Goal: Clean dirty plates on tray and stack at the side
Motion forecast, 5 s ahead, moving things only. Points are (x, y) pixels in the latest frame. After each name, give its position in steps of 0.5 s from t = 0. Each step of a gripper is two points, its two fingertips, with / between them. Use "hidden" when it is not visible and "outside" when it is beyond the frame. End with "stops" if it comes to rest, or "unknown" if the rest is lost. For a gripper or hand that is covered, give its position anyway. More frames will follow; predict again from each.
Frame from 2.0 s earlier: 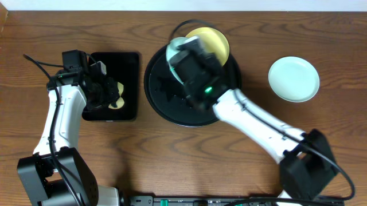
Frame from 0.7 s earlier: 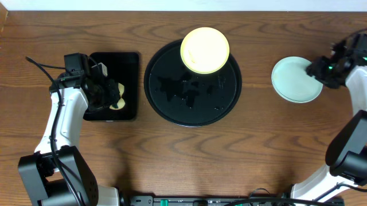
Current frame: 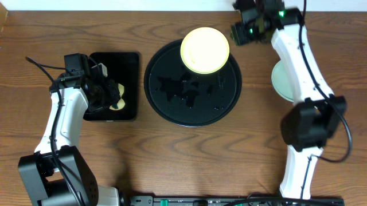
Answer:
yellow plate: (205, 50) (204, 51) (205, 54) (209, 69) (193, 80) (193, 80) (194, 80) (194, 80) (194, 80) (194, 80) (204, 78)
robot's right gripper: (230, 33)/(242, 29) (221, 40)/(230, 36) (225, 43)/(225, 43) (239, 65)/(239, 65) (217, 78)/(217, 78) (215, 74)/(218, 74) (213, 75)/(213, 75) (209, 69)/(218, 67) (217, 73)/(221, 71) (217, 76)/(217, 76) (227, 68)/(227, 68)

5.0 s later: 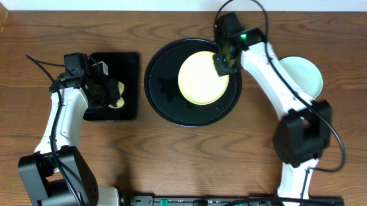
yellow plate: (204, 78) (208, 89) (208, 90) stops
green and yellow sponge: (116, 95) (132, 84) (158, 87) (183, 91) (198, 94) (196, 95) (197, 93) (197, 90) (197, 88) (197, 85) (198, 81)
robot's left gripper: (117, 94)/(119, 93) (134, 82)/(135, 82) (177, 85)/(179, 86) (199, 96)/(200, 96) (205, 103)/(206, 103) (203, 103)/(204, 104) (204, 99)/(205, 100) (203, 98)/(205, 98) (202, 91)/(203, 91) (202, 86)/(203, 87) (203, 81)/(205, 82)
robot's right gripper: (227, 68)/(227, 68) (232, 82)/(232, 82) (235, 88)/(235, 88) stops

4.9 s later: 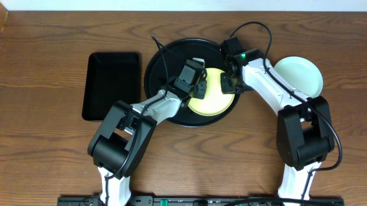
green and yellow sponge: (198, 84) (195, 63) (152, 38) (116, 71) (144, 74) (171, 77) (190, 82) (190, 91) (192, 87) (192, 82) (171, 63)
robot's left gripper: (203, 82)/(205, 83) (200, 61)/(201, 62) (150, 44)/(151, 44) (124, 79)/(126, 79) (176, 108)/(177, 107) (198, 101)/(199, 101) (195, 87)/(196, 87) (195, 96)/(196, 96) (197, 91)/(199, 91) (198, 83)/(199, 82) (189, 61)/(190, 61)

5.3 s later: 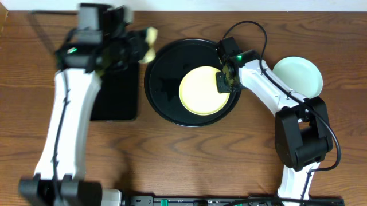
yellow plate: (204, 90) (204, 51) (217, 50) (231, 48) (278, 60) (299, 74) (298, 79) stops
green and yellow sponge: (147, 45) (116, 74) (117, 78) (118, 81) (118, 82) (114, 80) (110, 88) (107, 100) (100, 104) stops
robot's left gripper: (152, 44)/(154, 44) (118, 73)/(120, 73) (119, 77)/(121, 77) (120, 80)/(121, 80) (120, 80)/(122, 79) (117, 79)/(119, 78) (111, 84)/(113, 83) (103, 86)/(123, 82) stops
robot's right gripper: (229, 87)/(229, 87) (230, 43)/(230, 43) (218, 46)/(218, 46) (242, 45)/(242, 45) (328, 65)/(328, 65) (319, 70)/(331, 77) (265, 63)/(278, 67) (235, 68)/(255, 69) (232, 69)/(258, 69) stops

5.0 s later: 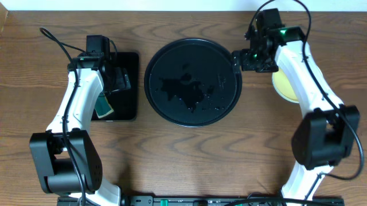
robot's left gripper: (100, 87)/(125, 82) (100, 87)/(125, 82) (100, 87)/(125, 82) (100, 87)/(125, 82) (100, 87)/(125, 82) (100, 87)/(125, 82) (100, 87)/(125, 82) (100, 87)/(125, 82) (100, 86)/(125, 81) (73, 70)/(106, 63) (61, 114)/(99, 108)
robot's right gripper: (233, 67)/(260, 67) (268, 49)/(307, 45) (331, 136)/outside (313, 126)/outside (273, 119)/(315, 107) (265, 116)/(299, 109) (264, 120)/(295, 115) stops

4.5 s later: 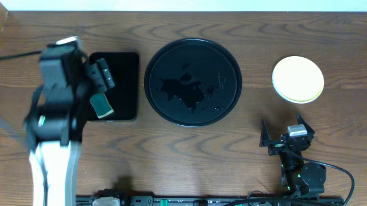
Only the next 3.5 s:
robot's left gripper: (73, 70)/(106, 63) (61, 114)/(99, 108) (76, 120)/(110, 117) (90, 115)/(119, 113) (102, 119)/(128, 117) (107, 120)/(133, 119) stops

